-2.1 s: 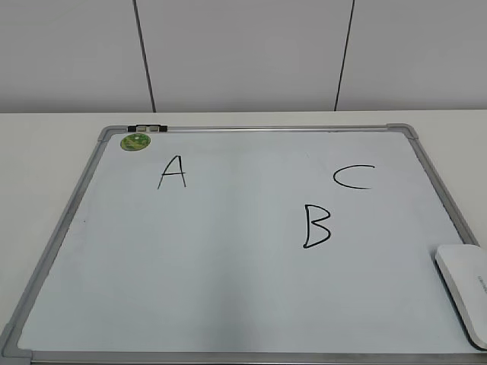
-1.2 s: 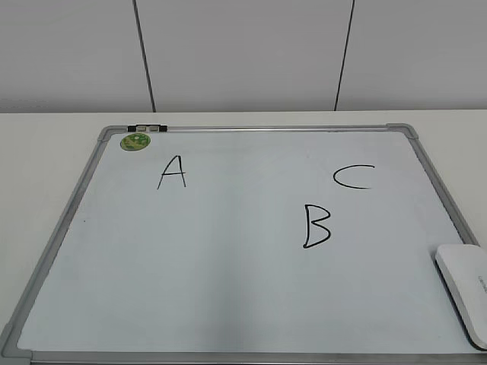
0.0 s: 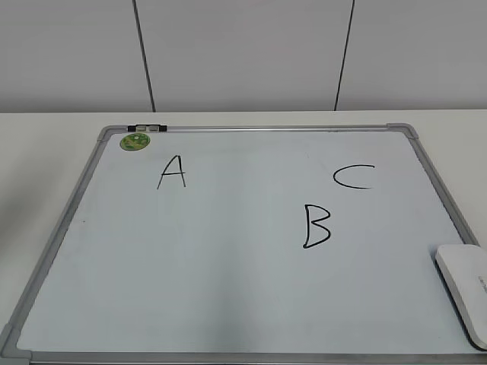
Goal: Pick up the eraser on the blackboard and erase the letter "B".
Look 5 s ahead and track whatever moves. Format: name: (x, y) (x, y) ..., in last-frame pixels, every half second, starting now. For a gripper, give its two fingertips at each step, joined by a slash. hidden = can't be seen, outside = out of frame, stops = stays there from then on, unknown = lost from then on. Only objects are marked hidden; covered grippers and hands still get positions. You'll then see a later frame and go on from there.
robot's left gripper: outside outside/(38, 191) (37, 201)/(61, 200) (48, 217)/(66, 215) (53, 219)/(68, 218) (63, 218)/(64, 218) stops
robot's right gripper: outside outside outside outside outside outside outside outside outside (468, 292)/outside (456, 305)/outside

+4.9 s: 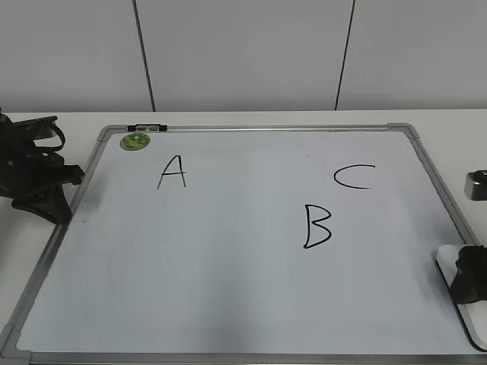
white board eraser: (476, 295) (476, 295) (476, 290) (469, 236) (428, 196) (370, 197) (342, 211) (329, 210) (306, 213) (264, 226) (270, 226)
robot's right gripper: (458, 301)/outside (457, 304)/outside (457, 299)/outside (454, 265)/outside (413, 187)/(452, 180) (335, 205)/(366, 187) (319, 224)/(346, 205) (313, 222)/(339, 202) (304, 220)/(328, 200) (242, 247)/(265, 221) (252, 240)/(277, 218)

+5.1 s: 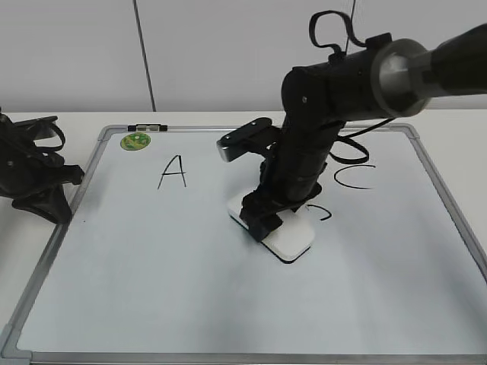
white board eraser: (272, 226) (331, 203) (366, 183) (401, 163) (436, 144) (441, 169) (447, 191) (451, 202) (442, 209) stops
robot's left gripper: (64, 220)/(65, 219) (63, 220)/(65, 220) (63, 220)/(64, 220) (62, 221)/(64, 221) (59, 224)/(63, 224) (59, 224)/(63, 224) (59, 221)/(64, 221) (59, 219)/(64, 218) (58, 219)/(63, 219) (57, 218)/(63, 218) (44, 218)/(75, 217)
robot's right gripper: (259, 236)/(284, 215) (316, 214)/(341, 196) (331, 207)/(358, 191) (360, 139)/(393, 122) (412, 146)/(451, 136) (427, 178)/(467, 174) (421, 196)/(461, 193) (425, 206)/(464, 205) (419, 209)/(459, 208) (420, 200)/(462, 198) (421, 170)/(462, 169)

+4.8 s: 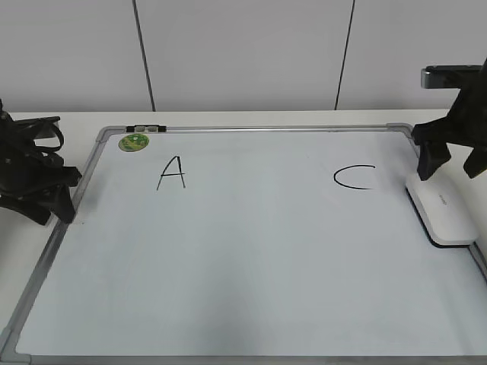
robot's left gripper: (51, 218)/(69, 217) (44, 207)/(77, 205) (7, 136)/(44, 134) outside outside stops
robot's right gripper: (422, 180)/(464, 178) (426, 157)/(468, 156) (458, 114)/outside outside outside stops

